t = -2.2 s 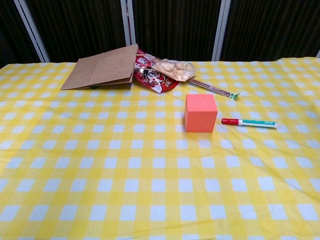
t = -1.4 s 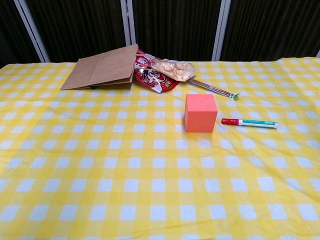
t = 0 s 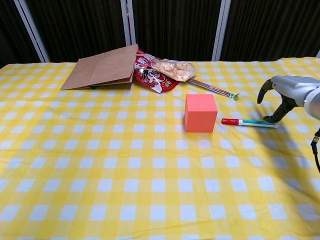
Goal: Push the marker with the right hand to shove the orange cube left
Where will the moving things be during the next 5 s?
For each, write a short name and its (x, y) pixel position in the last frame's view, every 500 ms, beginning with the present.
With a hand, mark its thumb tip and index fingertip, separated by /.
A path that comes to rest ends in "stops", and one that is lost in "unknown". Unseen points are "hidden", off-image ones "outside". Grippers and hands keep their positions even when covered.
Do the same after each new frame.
orange cube: (201, 113) (201, 113) (201, 113) (201, 113) (201, 113) (201, 113) (201, 113) (185, 116) (175, 118) (175, 118) (159, 118)
marker with red cap: (250, 123) (250, 123) (250, 123) (249, 119) (256, 100) (263, 90) (251, 104) (227, 110) (226, 109) (230, 112) (203, 118)
right robot hand: (264, 119)/(258, 103) (264, 122)/(258, 106) (262, 127)/(258, 110) (261, 125)/(262, 116) (269, 108)/(271, 99) (277, 96)/(278, 87) (264, 108)/(264, 99) (241, 114)/(241, 105) (239, 113)/(239, 104) (243, 115)/(243, 107) (218, 122)/(218, 113)

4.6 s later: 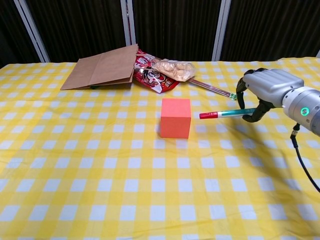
orange cube: (175, 118) (155, 118) (149, 118) (148, 119) (139, 119) (121, 124) (102, 130) (99, 131) stops
marker with red cap: (230, 113) (197, 119) (201, 117) (209, 115) (185, 117) (165, 122) (148, 129) (167, 123) (226, 119) (255, 124) (252, 120)
right robot hand: (243, 117)/(242, 109) (212, 123)/(212, 115) (215, 120)/(215, 112) (223, 120)/(223, 111) (200, 121)/(201, 113) (181, 127)/(182, 118) (165, 134)/(165, 125) (181, 127)/(182, 119) (240, 123)/(240, 115) (270, 128)/(269, 119) (288, 123)/(275, 102)

